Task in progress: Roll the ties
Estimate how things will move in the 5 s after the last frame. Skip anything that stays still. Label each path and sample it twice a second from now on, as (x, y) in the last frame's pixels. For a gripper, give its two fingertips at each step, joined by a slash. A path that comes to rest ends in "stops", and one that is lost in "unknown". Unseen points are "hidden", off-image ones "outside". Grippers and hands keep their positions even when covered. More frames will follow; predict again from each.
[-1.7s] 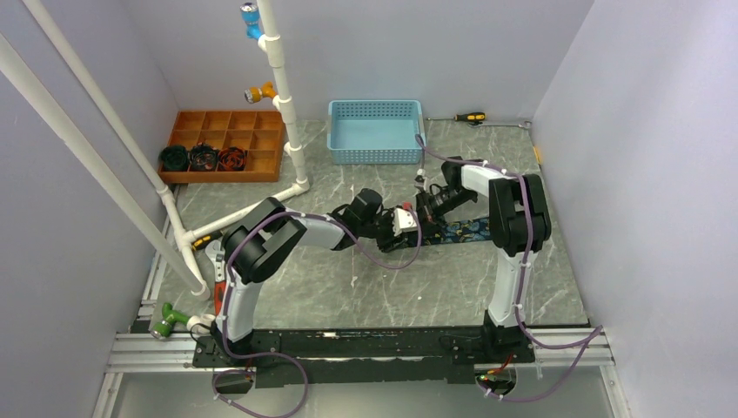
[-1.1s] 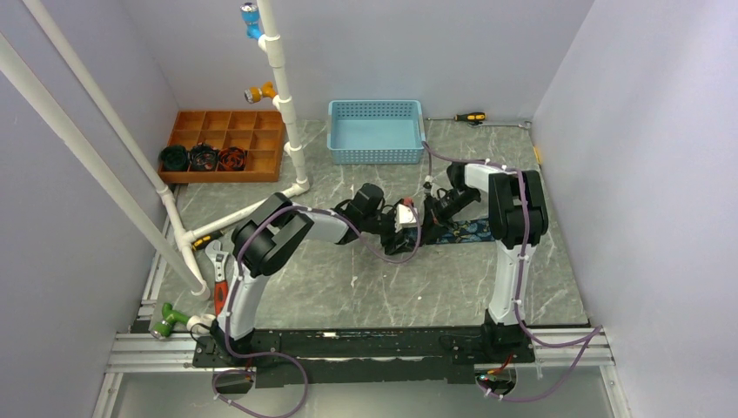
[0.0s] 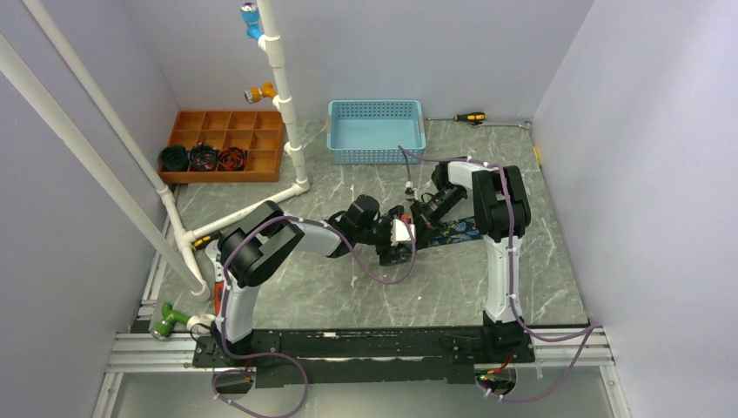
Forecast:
robot's left gripper: (408, 229)/(408, 259) (408, 245)/(408, 252) (405, 243)/(404, 252) (396, 241)/(397, 249) (387, 237)/(389, 246) (388, 237)/(389, 248) (388, 236)/(389, 249) (392, 231)/(394, 253) (407, 229)/(410, 249) stops
robot's right gripper: (413, 249)/(413, 249) (411, 250)/(412, 250) (420, 229)/(421, 230) (418, 241)/(420, 242) (416, 246)/(418, 247) (391, 229)/(400, 231) (391, 236)/(392, 236) (402, 236)/(402, 236) (407, 238)/(407, 238) (410, 229)/(418, 231) (403, 236)/(406, 238)

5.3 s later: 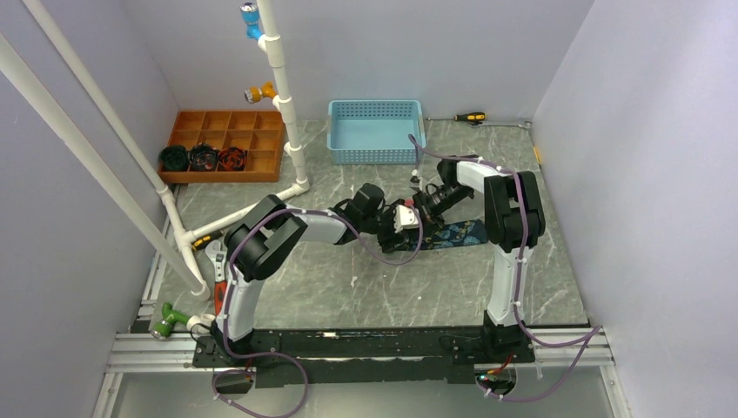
blue patterned tie: (445, 234) (444, 232) (443, 231) (443, 231) (440, 230) (433, 231) (425, 235) (421, 239) stops
robot's left gripper: (407, 226)/(408, 248) (397, 214)/(403, 243) (403, 204)/(408, 233) (416, 225)/(417, 255) (418, 235)/(418, 249) (405, 234)/(405, 244) (399, 239)/(399, 249) (390, 238)/(392, 248) (390, 238)/(392, 249) (390, 238)/(392, 250) (392, 234)/(396, 257)
robot's right gripper: (409, 239)/(409, 239) (424, 244)/(424, 244) (424, 243)/(425, 243) (423, 243)/(424, 243) (419, 245)/(419, 245) (415, 236)/(418, 237) (416, 237)/(418, 238) (412, 242)/(414, 242) (396, 232)/(405, 235) (392, 239)/(392, 239) (405, 241)/(405, 241)

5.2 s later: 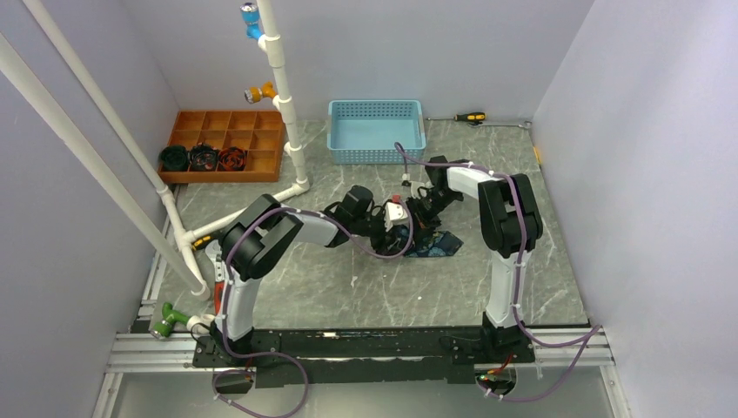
robot's right gripper: (409, 244)/(409, 244) (409, 244)/(410, 244) (431, 231)/(434, 232) (428, 247)/(429, 248) (423, 237)/(424, 238) (415, 234)/(424, 237) (403, 230)/(412, 233) (399, 235)/(400, 235) (409, 236)/(410, 236) (416, 236)/(417, 236) (420, 234)/(431, 236)

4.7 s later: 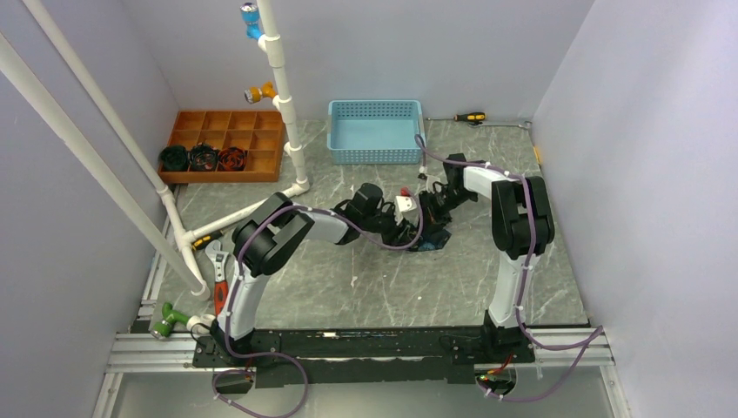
blue patterned tie: (424, 238) (422, 239) (421, 240) (421, 238) (419, 238) (409, 242) (399, 246) (395, 248) stops
robot's left gripper: (412, 234)/(415, 246) (413, 235)/(414, 248) (413, 232)/(414, 253) (415, 233)/(416, 255) (419, 229)/(419, 251) (406, 235)/(406, 261) (399, 232)/(402, 262) stops
robot's right gripper: (416, 236)/(418, 236) (417, 233)/(429, 237) (419, 240)/(419, 240) (428, 244)/(428, 244) (428, 241)/(429, 242) (418, 246)/(418, 246) (407, 249)/(407, 249) (401, 252)/(401, 252) stops

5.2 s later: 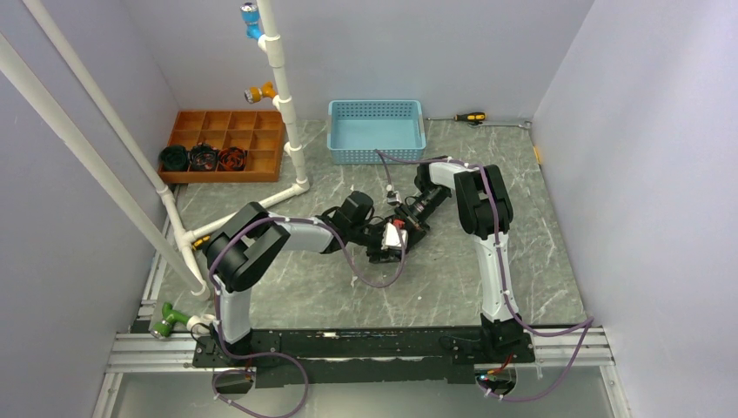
robot's left gripper: (401, 239)/(398, 260) (388, 239)/(386, 259) (389, 237)/(388, 262) (394, 240)/(392, 261) (391, 244)/(391, 253) (390, 245)/(389, 254) (388, 241)/(388, 249) stops
robot's right gripper: (401, 253)/(401, 253) (399, 252)/(399, 252) (399, 252)/(399, 252) (399, 252)/(399, 252) (399, 250)/(402, 251) (400, 233)/(401, 233) (404, 245)/(404, 245) (403, 246)/(404, 246) (405, 223)/(421, 230) (390, 228)/(403, 237) (387, 231)/(397, 239)

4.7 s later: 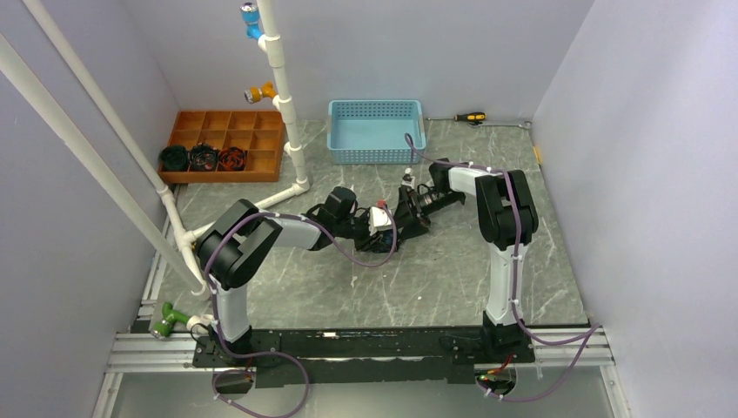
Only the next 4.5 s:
blue patterned tie: (386, 240) (385, 240) (383, 239) (381, 239) (382, 239) (382, 239) (380, 237) (379, 228) (375, 221) (373, 218)
robot's left gripper: (385, 236)/(386, 245) (385, 236)/(386, 245) (383, 233)/(385, 248) (381, 235)/(382, 249) (382, 238)/(383, 248) (382, 237)/(383, 248) (373, 216)/(380, 245) (352, 203)/(361, 233) (368, 199)/(371, 233) (375, 210)/(375, 237)
robot's right gripper: (389, 230)/(398, 238) (386, 233)/(392, 238) (387, 234)/(392, 237) (386, 234)/(390, 236) (384, 235)/(394, 242) (388, 239)/(389, 239) (389, 235)/(390, 236) (389, 227)/(390, 227) (379, 224)/(379, 224) (377, 222)/(377, 222)

